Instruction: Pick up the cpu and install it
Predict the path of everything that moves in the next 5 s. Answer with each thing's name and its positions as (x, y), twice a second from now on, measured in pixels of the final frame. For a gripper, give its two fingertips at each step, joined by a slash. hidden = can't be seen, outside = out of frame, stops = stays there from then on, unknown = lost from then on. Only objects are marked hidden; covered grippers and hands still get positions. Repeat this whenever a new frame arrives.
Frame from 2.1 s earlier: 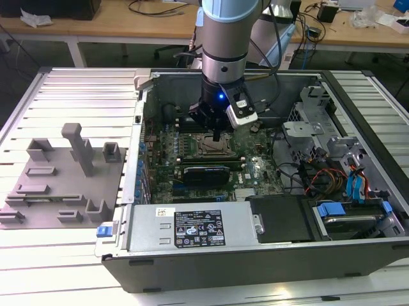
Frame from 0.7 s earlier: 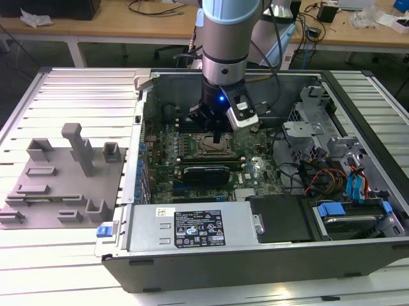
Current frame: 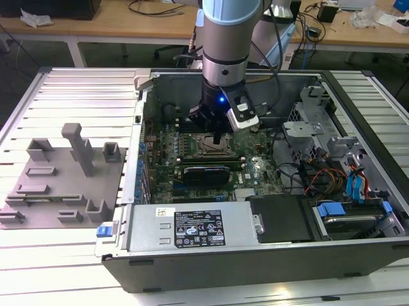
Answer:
gripper: (217, 143)/(216, 143) (217, 144)/(216, 144) (217, 144)/(216, 144) (217, 144)/(216, 144) (217, 145)/(217, 145) (217, 147)/(217, 147) (217, 149)/(217, 149) (217, 149)/(217, 149) (217, 149)/(217, 149) (215, 149)/(215, 149) (212, 150)/(212, 150)

